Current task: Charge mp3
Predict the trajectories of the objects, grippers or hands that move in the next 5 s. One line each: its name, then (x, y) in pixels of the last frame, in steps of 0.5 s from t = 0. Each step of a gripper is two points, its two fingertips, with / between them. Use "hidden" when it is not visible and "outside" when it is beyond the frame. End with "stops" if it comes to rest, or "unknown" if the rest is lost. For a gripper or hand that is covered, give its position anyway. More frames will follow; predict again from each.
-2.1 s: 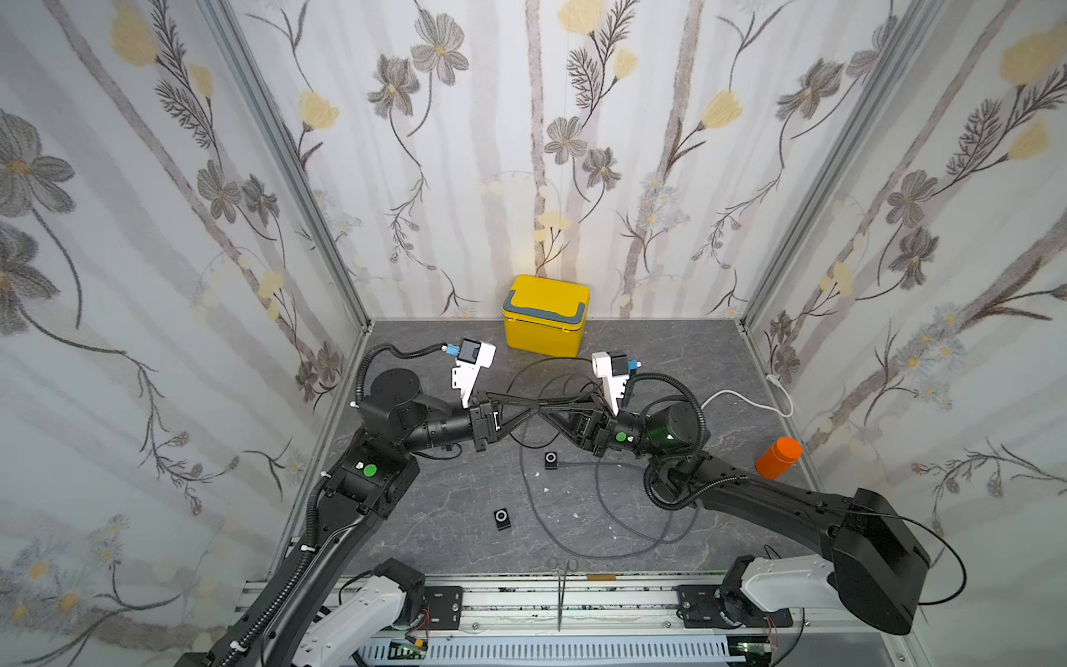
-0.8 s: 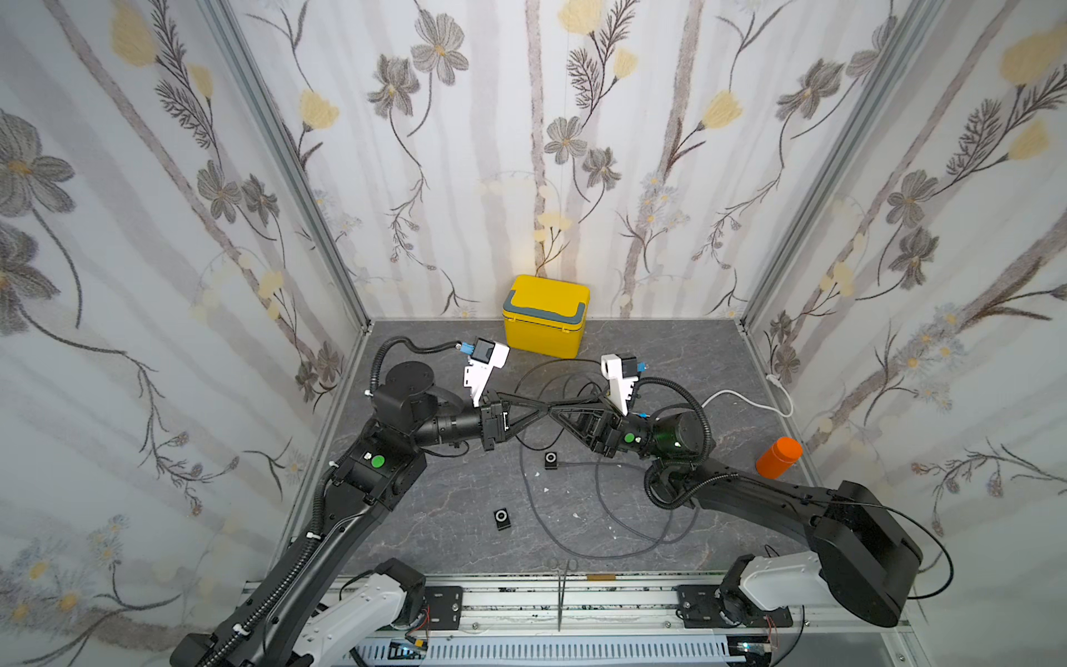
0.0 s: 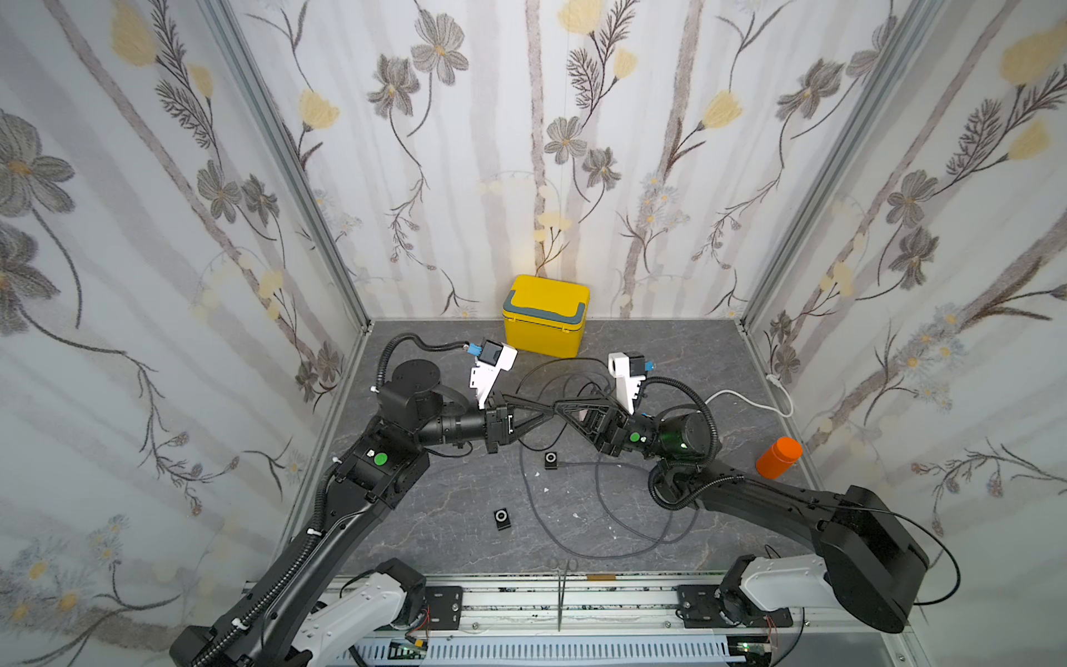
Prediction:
robot's left gripper: (552, 410)/(553, 412) (552, 413)/(553, 414) (554, 414)/(555, 415) (557, 414)/(558, 416) (506, 415)/(529, 414) (476, 513)/(501, 504) (485, 518)/(512, 506) (489, 522)/(515, 512) (504, 513)/(529, 511) (505, 505)/(529, 508) (499, 510)/(523, 518)
robot's right gripper: (555, 408)/(554, 407) (557, 416)/(554, 411) (559, 418)/(558, 415) (559, 417)/(558, 416) (572, 386)/(573, 385) (583, 397)/(583, 397) (584, 401)/(585, 401) (586, 400)/(587, 400) (589, 404)/(589, 403) (591, 408)/(591, 407) (592, 421)/(593, 420)

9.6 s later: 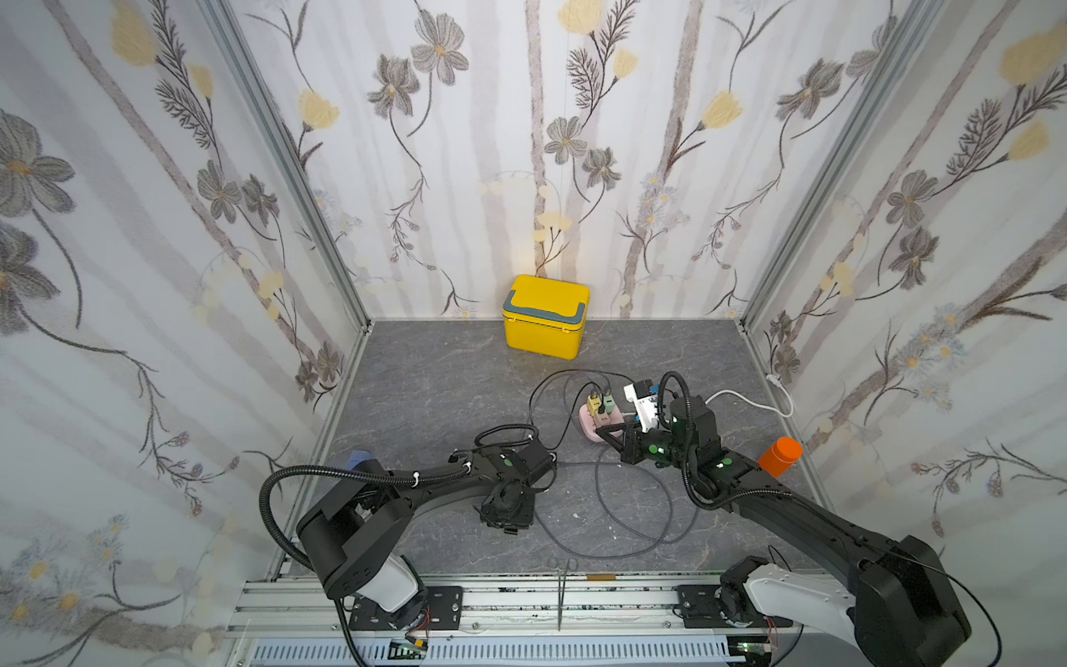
small black mp3 player: (509, 524) (509, 524) (508, 524) (506, 524) (505, 523) (505, 521) (505, 520) (505, 520) hidden hidden (521, 412)
black charging cable: (562, 402) (562, 402) (562, 402) (562, 402) (561, 402) (561, 403) (560, 404) (560, 404) (558, 402) (548, 399) (540, 397)
robot's left gripper: (503, 526)/(520, 528) (501, 523)/(518, 524) (500, 521)/(515, 522) (501, 521)/(514, 522) (505, 510)/(519, 511) (502, 512)/(521, 515) (502, 516)/(518, 518) (504, 518)/(515, 520) (515, 476)/(527, 476) (508, 425)/(519, 422) (516, 403)/(526, 400)
robot's right gripper: (599, 431)/(600, 431) (599, 432)/(600, 431) (598, 433)/(599, 433) (598, 433)/(599, 433) (597, 436)/(598, 435) (597, 436)/(598, 436) (596, 435)/(597, 435) (597, 435)/(598, 435) (592, 431)/(593, 431) (570, 412)/(571, 411) (541, 414)/(542, 413)

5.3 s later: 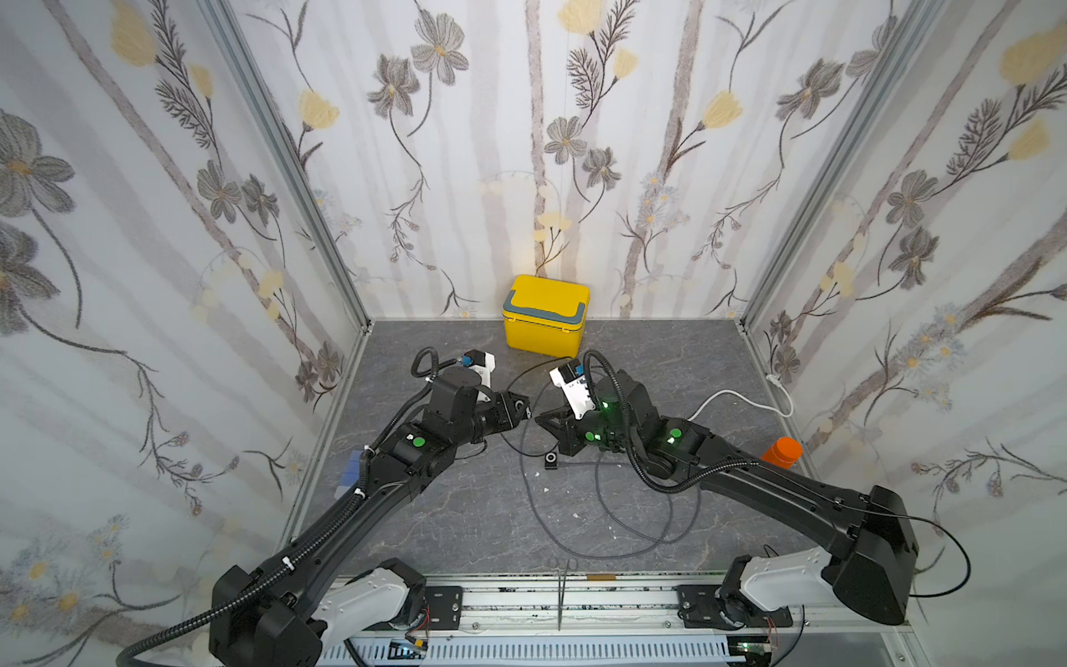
robot's left gripper: (517, 403)/(527, 400) (518, 406)/(527, 403) (518, 407)/(528, 405) (520, 409)/(529, 406) (519, 410)/(529, 408) (518, 410)/(528, 407) (519, 407)/(529, 405) (517, 408)/(527, 406) (519, 407)/(529, 405) (525, 411)/(535, 410) (535, 414)/(545, 413)

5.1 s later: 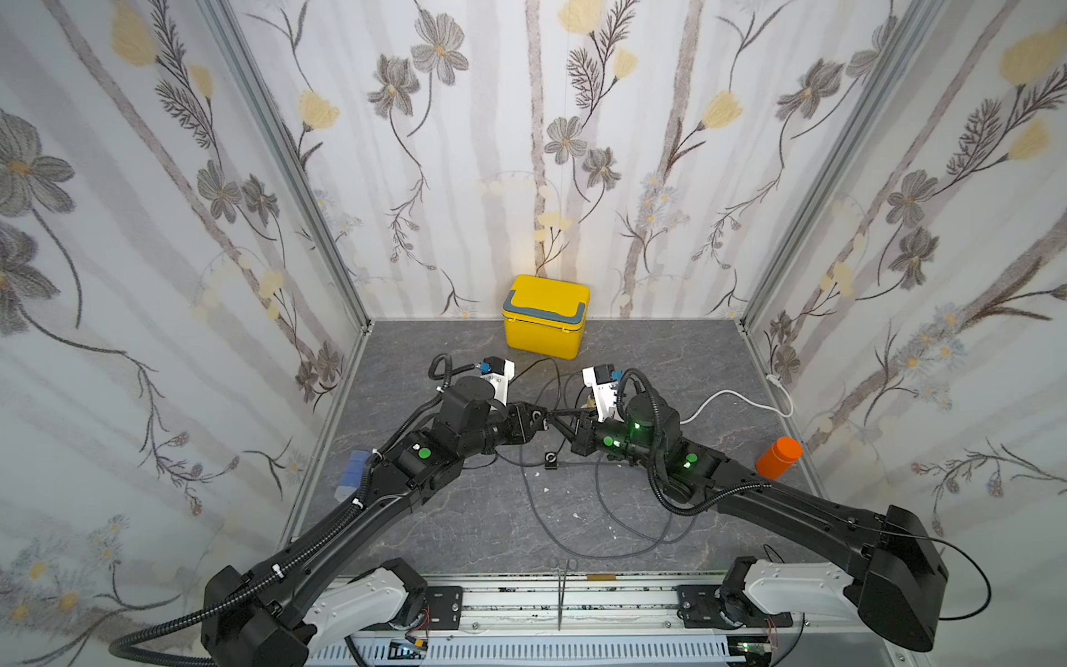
small black mp3 player: (535, 419) (537, 409) hidden hidden hidden (492, 499) stops
robot's left gripper: (536, 412)/(546, 411) (527, 405)/(538, 403) (489, 482)/(501, 480) (483, 496)/(496, 492) (490, 481)/(508, 478) (528, 434)/(548, 444) (549, 426)/(567, 442) (548, 425)/(560, 436) (547, 432)/(551, 437) (548, 439)/(551, 444) (546, 444)/(549, 449)
robot's right gripper: (550, 415)/(551, 415) (573, 415)/(574, 415) (567, 414)/(568, 414) (556, 418)/(557, 418) (558, 417)/(559, 417) (558, 420)/(558, 420) (557, 422)/(557, 422) (553, 427)/(554, 427) (548, 433)/(549, 432) (549, 436)/(551, 434) (548, 445)/(549, 444)

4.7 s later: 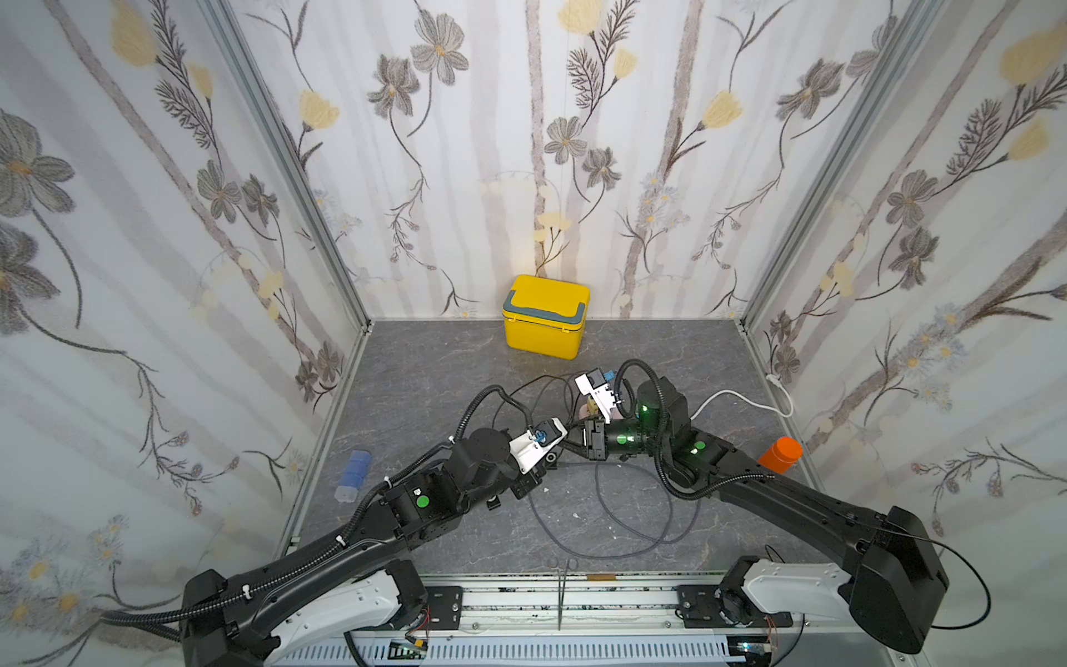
small black mp3 player: (492, 499) (492, 499) (492, 499) (492, 499) (492, 499) (492, 499) (492, 499) (494, 501) hidden (535, 440) (533, 435)
robot's left gripper: (548, 441)/(552, 446) (545, 446)/(547, 451) (524, 428)/(541, 453) (473, 494)/(499, 492) (472, 505)/(495, 492) (479, 500)/(496, 492) (481, 501)/(499, 496) (486, 506)/(501, 502) (491, 502)/(502, 501) (532, 441)/(543, 441) (530, 428)/(541, 427)
robot's right gripper: (549, 437)/(551, 436) (548, 447)/(548, 447) (558, 443)/(559, 443) (579, 434)/(580, 434) (585, 433)/(586, 433) (587, 428)/(588, 427) (590, 426)/(591, 426) (595, 427)/(596, 427) (599, 436)/(600, 436) (586, 430)/(587, 430) (563, 428)/(564, 428)

